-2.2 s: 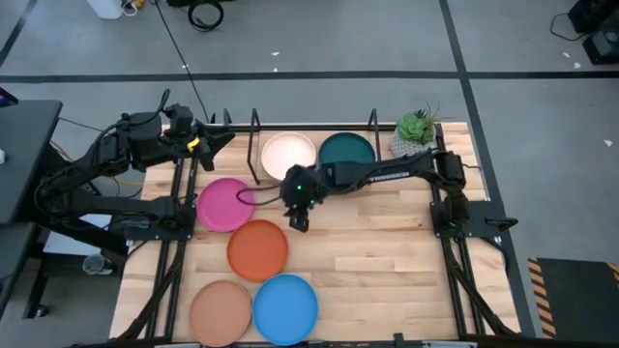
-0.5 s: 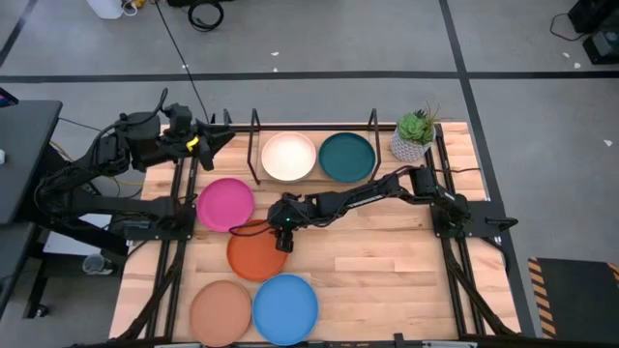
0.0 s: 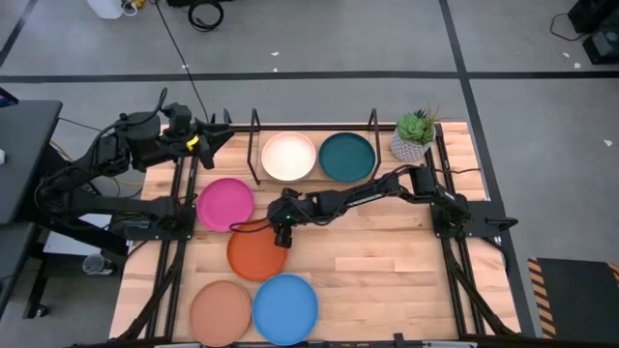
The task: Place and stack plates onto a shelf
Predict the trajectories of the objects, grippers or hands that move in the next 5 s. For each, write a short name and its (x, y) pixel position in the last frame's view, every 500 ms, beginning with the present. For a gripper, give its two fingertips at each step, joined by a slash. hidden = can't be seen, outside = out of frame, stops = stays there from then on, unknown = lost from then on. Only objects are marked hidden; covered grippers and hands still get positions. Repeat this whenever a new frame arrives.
orange plate: (257, 250) (257, 250) (257, 252) (264, 251) (270, 250) (278, 236) (286, 222) (306, 196) (329, 166) (342, 153) (346, 154)
robot's right gripper: (269, 226)/(271, 215) (273, 232)/(274, 223) (271, 230)/(271, 224) (273, 230)/(274, 225) (274, 222)/(274, 221) (277, 209)/(277, 209) (284, 195)/(284, 194) (310, 151)/(310, 151) (328, 128)/(328, 128) (337, 123)/(337, 122) (341, 126)/(341, 125)

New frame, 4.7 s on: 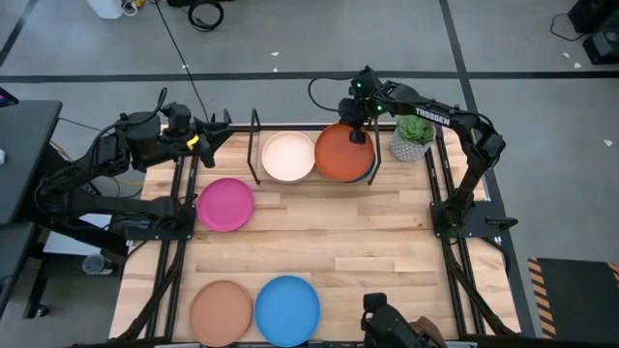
blue plate: (287, 311) (287, 311) (287, 311) (287, 311) (287, 311) (287, 311) (287, 311) (287, 311) (287, 311) (287, 311) (290, 296)
robot's right gripper: (338, 124)/(338, 123) (341, 127)/(341, 124) (328, 144)/(328, 139) (304, 196)/(302, 191) (300, 238)/(298, 233) (295, 257)/(293, 251) (288, 280)/(285, 274) (285, 285)/(282, 273) (288, 283)/(284, 270) (290, 285)/(286, 274) (294, 271)/(292, 262)

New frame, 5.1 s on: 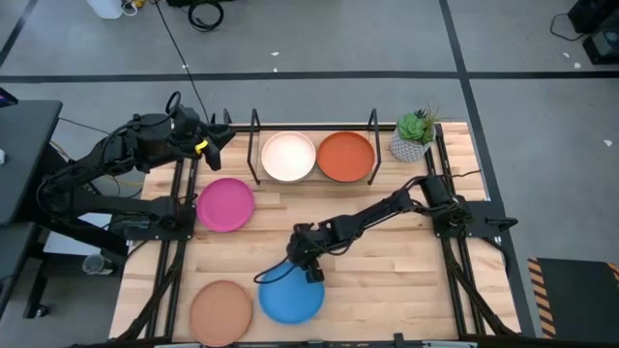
blue plate: (291, 292) (296, 274) (297, 267) (310, 234) (318, 176) (328, 170) (338, 163) (346, 159) stops
robot's left gripper: (230, 127)/(235, 133) (230, 126)/(235, 131) (230, 126)/(235, 131) (231, 127)/(236, 131) (232, 126)/(236, 130) (231, 123)/(236, 127) (231, 124)/(236, 127) (248, 176)/(250, 181) (244, 222)/(248, 228) (243, 220)/(247, 225) (249, 215)/(253, 221)
robot's right gripper: (295, 267)/(293, 258) (296, 247)/(295, 238) (298, 243)/(298, 242) (308, 206)/(308, 205) (327, 138)/(327, 138) (344, 123)/(344, 123) (349, 129)/(349, 125) (341, 112)/(343, 107) (319, 117)/(321, 111) (308, 127)/(309, 121) (305, 130)/(307, 124)

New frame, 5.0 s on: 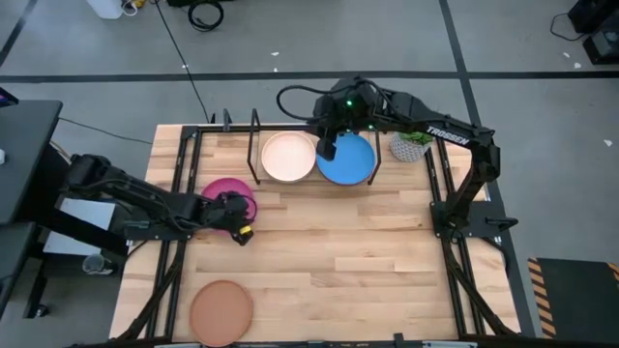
magenta plate: (227, 204) (231, 201) (247, 212) (279, 205) (316, 179) (343, 161) stops
robot's left gripper: (249, 215)/(253, 221) (246, 218)/(251, 224) (251, 231)/(251, 231) (280, 228)/(280, 228) (309, 201)/(309, 201) (334, 188)/(334, 188) (338, 179)/(337, 181) (324, 172)/(325, 179) (276, 250)/(276, 255) (240, 280)/(240, 285) (228, 279)/(228, 285)
robot's right gripper: (305, 130)/(307, 124) (304, 133)/(306, 126) (304, 132)/(306, 126) (305, 131)/(307, 124) (324, 117)/(327, 111) (342, 120)/(345, 113) (349, 118)/(351, 111) (350, 120)/(353, 113) (349, 124)/(351, 117) (340, 130)/(342, 122) (339, 132)/(341, 124)

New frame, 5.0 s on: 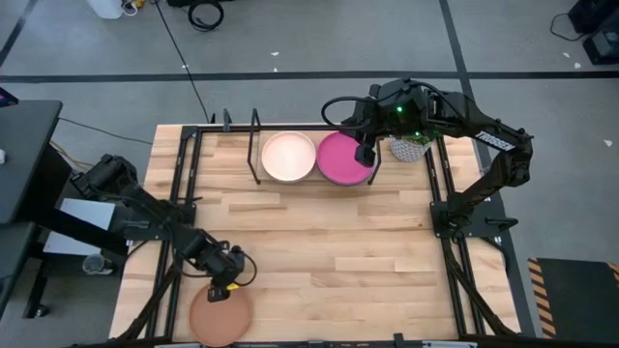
tan plate: (221, 313) (226, 315) (283, 244) (298, 174) (296, 159) (289, 156) stops
robot's left gripper: (228, 279)/(228, 285) (225, 283)/(225, 283) (264, 226)/(264, 226) (280, 153)/(280, 153) (276, 129)/(276, 129) (270, 128)/(272, 131) (276, 112)/(282, 119) (278, 122)/(283, 128) (265, 151)/(268, 156) (247, 158)/(249, 162) (239, 165)/(240, 168)
robot's right gripper: (339, 132)/(341, 124) (340, 131)/(341, 124) (340, 123)/(342, 116) (341, 121)/(343, 114) (346, 119)/(348, 112) (348, 116)/(351, 108) (347, 112)/(349, 105) (343, 118)/(345, 111) (355, 140)/(357, 134) (381, 149)/(381, 147) (389, 160)/(389, 160)

